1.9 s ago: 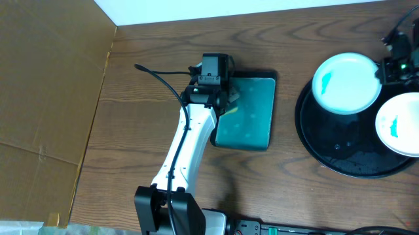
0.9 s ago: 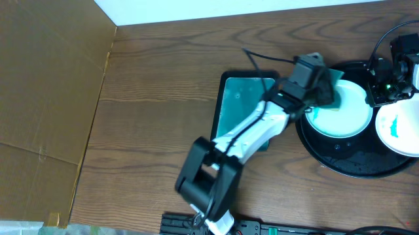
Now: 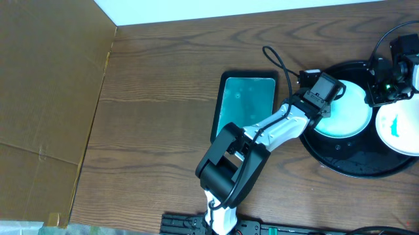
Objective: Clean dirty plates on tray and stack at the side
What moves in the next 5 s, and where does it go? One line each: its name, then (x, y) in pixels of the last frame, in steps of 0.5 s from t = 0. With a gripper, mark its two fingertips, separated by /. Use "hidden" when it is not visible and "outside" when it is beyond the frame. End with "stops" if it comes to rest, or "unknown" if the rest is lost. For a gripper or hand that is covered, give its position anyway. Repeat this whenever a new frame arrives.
mint green plate: (338, 109) (338, 109) (338, 109) (338, 108) (341, 94) (352, 70) (369, 64) (357, 76) hidden hidden hidden
green and yellow sponge: (319, 103) (327, 99) (328, 97) (314, 92) (274, 83) (230, 83) (223, 86) stops
left gripper: (314, 99)/(327, 107) (321, 96)/(334, 103) (321, 94)/(335, 101) (307, 89)/(320, 96) (267, 80)/(282, 86) (223, 82)/(239, 85) (217, 86)/(232, 87) stops
right gripper: (365, 99)/(369, 103) (365, 99)/(369, 103) (365, 99)/(368, 103) (365, 99)/(368, 103) (363, 86)/(367, 91) (362, 62)/(368, 67) (371, 48)/(376, 53) (370, 69)/(375, 74) outside outside outside

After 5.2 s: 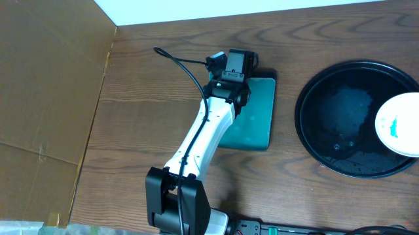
white plate: (409, 125) (409, 125) (409, 125) (409, 124) (402, 120) (371, 102) (348, 106) (340, 110) stops
green and yellow sponge: (223, 86) (223, 86) (223, 86) (223, 86) (224, 86) (234, 85) (267, 85) (313, 94) (342, 107) (326, 102) (320, 91)
left gripper: (217, 86)/(232, 87) (217, 86)/(232, 87) (217, 86)/(232, 87) (217, 86)/(232, 87) (218, 85)/(234, 87) (227, 84)/(243, 86) (258, 83)/(273, 87) (305, 91)/(320, 97) (336, 103)/(349, 111) (320, 98)/(333, 107) (314, 88)/(327, 95)
right gripper: outside outside outside outside outside (397, 99)/(401, 102) (378, 105)/(382, 109) (368, 108)/(372, 112) stops

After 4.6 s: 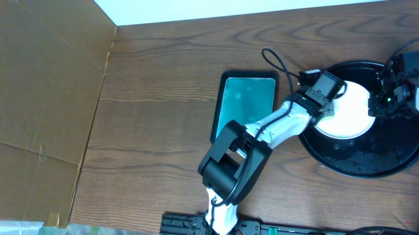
white plate: (342, 110) (341, 110) (341, 110) (341, 110) (352, 98) (372, 86) (371, 70) (371, 76) (383, 71) (408, 59) (418, 60)
green and yellow sponge: (321, 101) (320, 88) (323, 95) (311, 97) (271, 87) (246, 113) (242, 117) stops
left gripper: (315, 97)/(328, 105) (314, 86)/(327, 93) (316, 92)/(330, 99) (304, 93)/(318, 101) (263, 84)/(278, 89) (238, 109)/(255, 109) (227, 108)/(248, 106) (218, 104)/(242, 103) (213, 102)/(239, 101) stops
right gripper: (369, 106)/(372, 112) (369, 106)/(372, 112) (368, 106)/(372, 112) (368, 106)/(371, 112) (373, 90)/(377, 95) (379, 78)/(384, 83) (384, 57)/(389, 63) (376, 61)/(381, 67) (386, 59)/(391, 65) (407, 54)/(412, 60) outside

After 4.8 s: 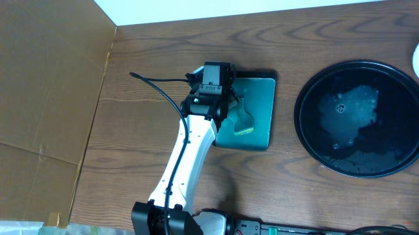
right gripper: outside outside outside outside outside outside (397, 120)/(416, 124) (406, 126)/(418, 131) (409, 133)/(418, 138) (415, 132)/(418, 138) (416, 132)/(418, 138)

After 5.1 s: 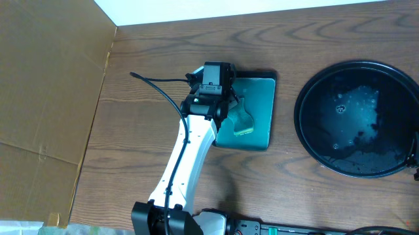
left gripper: (213, 102)/(239, 101) (213, 102)/(239, 101) (210, 110)/(238, 110) (207, 117)/(237, 120) (205, 124)/(236, 128) (205, 127)/(235, 129) (205, 129)/(234, 131) (202, 131)/(231, 130) stops

